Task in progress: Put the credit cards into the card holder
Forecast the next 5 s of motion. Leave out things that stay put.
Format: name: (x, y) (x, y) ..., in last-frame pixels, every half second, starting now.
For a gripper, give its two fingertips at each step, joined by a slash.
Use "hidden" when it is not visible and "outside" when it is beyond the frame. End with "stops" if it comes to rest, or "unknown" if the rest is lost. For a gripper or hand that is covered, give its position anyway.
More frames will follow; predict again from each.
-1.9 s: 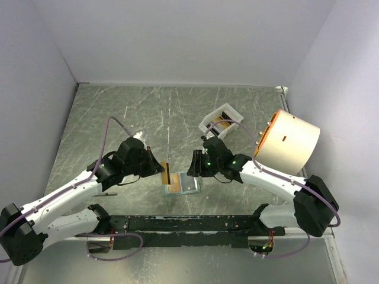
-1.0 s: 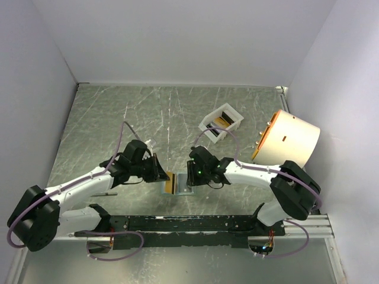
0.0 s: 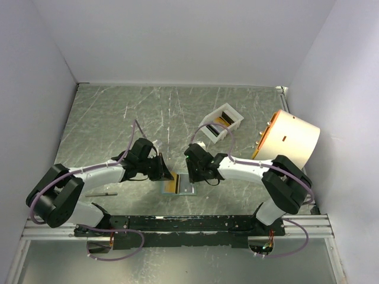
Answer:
gold credit card with black stripe: (173, 184) (173, 184) (174, 184) (175, 184) (177, 183) (177, 184) (179, 185) (181, 187) (184, 188) (186, 189) (187, 189)
robot's left gripper: (173, 178)/(173, 178) (173, 179)/(173, 179) (174, 180)/(174, 180) (175, 178)/(175, 178) (173, 179)/(177, 177) (168, 177)/(176, 174) (172, 179)/(178, 177) (177, 183)/(179, 182) (179, 184)/(179, 184) (181, 186)/(183, 185) (176, 178)/(184, 175)
robot's right gripper: (190, 179)/(196, 178) (190, 179)/(196, 178) (191, 179)/(195, 178) (190, 180)/(195, 179) (191, 181)/(196, 180) (191, 182)/(196, 182) (191, 184)/(197, 184) (190, 184)/(195, 184) (191, 185)/(196, 185) (193, 187)/(199, 186) (195, 185)/(201, 185)

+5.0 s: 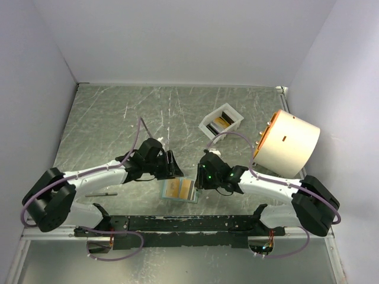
light blue-green card holder: (180, 190) (180, 190) (180, 190) (180, 190) (182, 189) (183, 189) (185, 189) (186, 189) stops
robot's left gripper: (175, 177)/(183, 175) (155, 178)/(165, 175) (156, 182)/(163, 179) (157, 185)/(162, 182) (157, 185)/(162, 182) (159, 180)/(164, 178) (171, 183)/(171, 183) (170, 185)/(170, 185) (169, 185)/(169, 185) (171, 184)/(175, 182) (172, 188)/(178, 185)
robot's right gripper: (195, 185)/(202, 185) (192, 183)/(199, 183) (177, 185)/(184, 185) (171, 189)/(178, 190) (175, 188)/(182, 188) (179, 186)/(185, 186) (182, 185)/(191, 184) (187, 186)/(194, 185) (189, 186)/(194, 185) (187, 181)/(196, 179) (197, 184)/(207, 183)

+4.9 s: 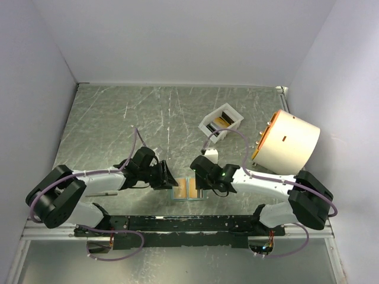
robot's left gripper: (172, 187)/(178, 185) (174, 187)/(180, 184) (180, 185)/(185, 183) (188, 183)/(193, 180) (191, 184)/(196, 182) (190, 183)/(195, 182) (172, 171)/(187, 171) (156, 166)/(173, 170) (149, 163)/(166, 170) (146, 160)/(163, 167) (145, 159)/(163, 166)
robot's right gripper: (197, 183)/(207, 183) (197, 186)/(206, 185) (197, 185)/(205, 185) (197, 186)/(205, 185) (205, 181)/(213, 181) (205, 175)/(214, 175) (195, 155)/(204, 154) (213, 119)/(222, 117) (227, 114)/(235, 111) (230, 114)/(237, 111) (231, 113)/(238, 110)

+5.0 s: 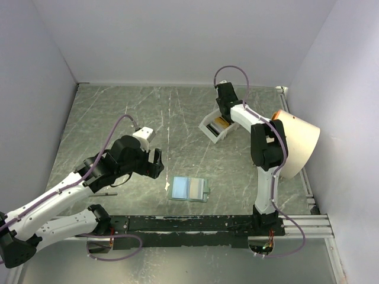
gold credit card with black stripe: (221, 122) (223, 122) (222, 122) (220, 124) (218, 125) hidden hidden hidden hidden hidden (201, 137)
robot's left gripper: (145, 159)/(163, 166) (145, 159)/(163, 165) (145, 157)/(163, 164) (145, 157)/(162, 164) (145, 157)/(162, 163) (146, 157)/(163, 163) (146, 157)/(163, 163) (145, 157)/(162, 163) (145, 157)/(162, 162) (146, 158)/(163, 162) (162, 163)/(173, 162)
robot's right gripper: (231, 113)/(238, 109) (230, 110)/(236, 106) (229, 112)/(235, 109) (221, 115)/(227, 111) (216, 124)/(222, 120) (208, 127)/(213, 123) (211, 129)/(215, 126) (213, 127)/(215, 126) (215, 125)/(215, 124) (214, 121)/(215, 120) (202, 132)/(203, 131)

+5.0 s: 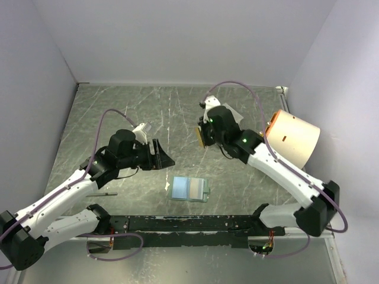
gold credit card with black stripe: (201, 137) (192, 170) (191, 177) (191, 183) (191, 185) (191, 188) (191, 189) (190, 189) stops
robot's left gripper: (163, 163)/(174, 162) (168, 172)/(169, 172) (169, 186)/(169, 186) (171, 191)/(171, 191) (173, 194)/(173, 194) stops
robot's right gripper: (201, 134)/(202, 134) (195, 165)/(195, 165) (193, 175)/(194, 175) (195, 179)/(196, 179) (197, 181)/(197, 182) (196, 182)/(197, 182) (196, 183)/(197, 183) (196, 184)/(197, 184) (196, 183)/(197, 183) (197, 182)/(198, 182) (194, 183)/(194, 184)

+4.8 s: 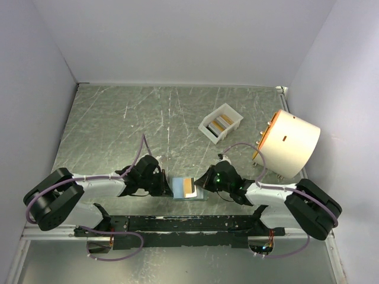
gold credit card with black stripe: (189, 187) (186, 189) (186, 189) (182, 189) (181, 189) stops
robot's left gripper: (173, 195)/(173, 195) (174, 196)/(174, 196) (174, 196)/(174, 196) (175, 196)/(175, 196) (170, 195)/(173, 195) (164, 182)/(174, 182) (155, 169)/(172, 172) (147, 163)/(164, 168) (144, 162)/(162, 167) stops
robot's right gripper: (195, 183)/(196, 183) (191, 184)/(192, 184) (188, 183)/(193, 185) (183, 186)/(187, 186) (185, 181)/(191, 181) (192, 148)/(200, 147) (214, 123)/(222, 121) (220, 123)/(226, 120) stops

